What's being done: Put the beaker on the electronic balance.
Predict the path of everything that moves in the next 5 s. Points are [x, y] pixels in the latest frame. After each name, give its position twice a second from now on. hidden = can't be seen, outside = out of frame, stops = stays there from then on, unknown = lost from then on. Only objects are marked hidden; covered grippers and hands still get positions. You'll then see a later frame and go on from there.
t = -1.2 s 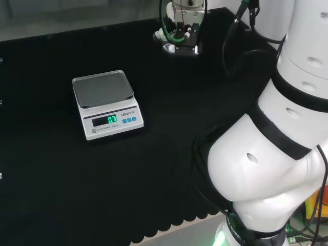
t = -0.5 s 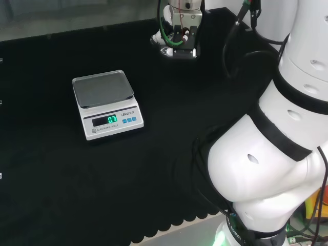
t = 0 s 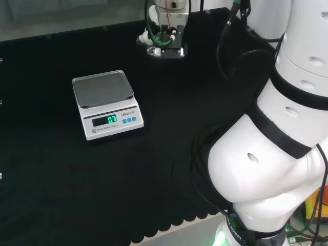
clear glass beaker: [153, 42] [134, 51] [115, 59] [104, 66] [100, 71] [100, 76] [101, 79] stops
robot's hand: [147, 37] [132, 40] [109, 52] [96, 61] [93, 67] [93, 72] [94, 75] [94, 77] [94, 78] [93, 79] [90, 77]

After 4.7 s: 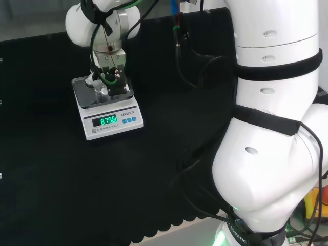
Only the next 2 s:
robot's hand: [93, 78] [89, 76] [86, 67] [90, 54] [106, 51]

